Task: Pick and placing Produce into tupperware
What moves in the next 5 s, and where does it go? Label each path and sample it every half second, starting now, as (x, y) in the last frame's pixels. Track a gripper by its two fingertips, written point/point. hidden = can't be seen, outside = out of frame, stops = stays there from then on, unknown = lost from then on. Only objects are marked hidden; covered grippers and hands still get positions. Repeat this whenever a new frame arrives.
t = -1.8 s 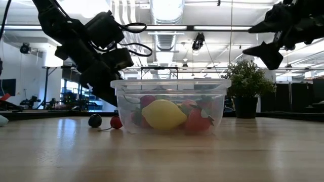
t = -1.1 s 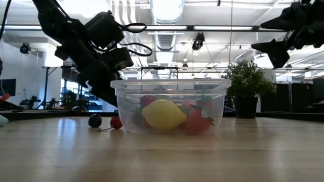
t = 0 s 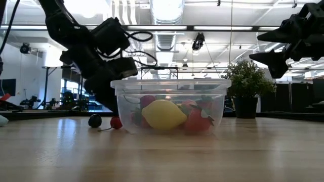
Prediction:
red strawberry: hidden hidden hidden hidden (141, 58) (165, 66) (175, 96) (177, 102) stops
robot's left gripper: (134, 121)/(132, 121) (136, 122)/(134, 124) (137, 120)/(136, 121) (132, 104)/(130, 104) (142, 43)/(139, 39) (169, 66)/(167, 56) (132, 68)/(122, 61) (114, 90)/(102, 83) (117, 112)/(106, 109) (122, 117)/(113, 116) (122, 124)/(114, 125)

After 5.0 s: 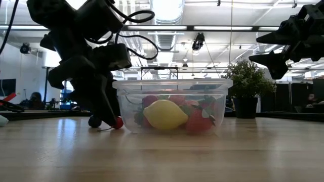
red cherry with stem: (116, 122) (116, 121) (120, 108) (138, 51) (173, 71) (192, 100) stops
robot's left gripper: (122, 124)/(114, 125) (123, 127)/(118, 128) (115, 124)/(112, 124) (130, 65)/(129, 62) (169, 47)/(169, 41) (130, 73)/(124, 68) (102, 91)/(89, 89) (100, 115)/(85, 117) (102, 123)/(88, 127) (104, 123)/(97, 125) (103, 124)/(99, 125)

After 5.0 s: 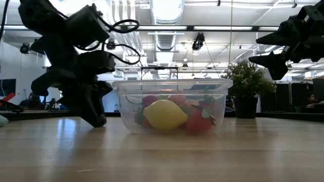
dark round berry: (100, 120) (127, 61) (155, 41) hidden hidden hidden hidden hidden hidden hidden hidden
robot's left gripper: (103, 124)/(99, 125) (130, 68)/(127, 66) (164, 48)/(163, 42) (125, 20)/(121, 8) (82, 23)/(76, 9) (83, 32)/(78, 21) (72, 40)/(69, 30) (74, 69)/(73, 63) (75, 75)/(74, 70) (75, 80)/(74, 75) (75, 81)/(74, 76)

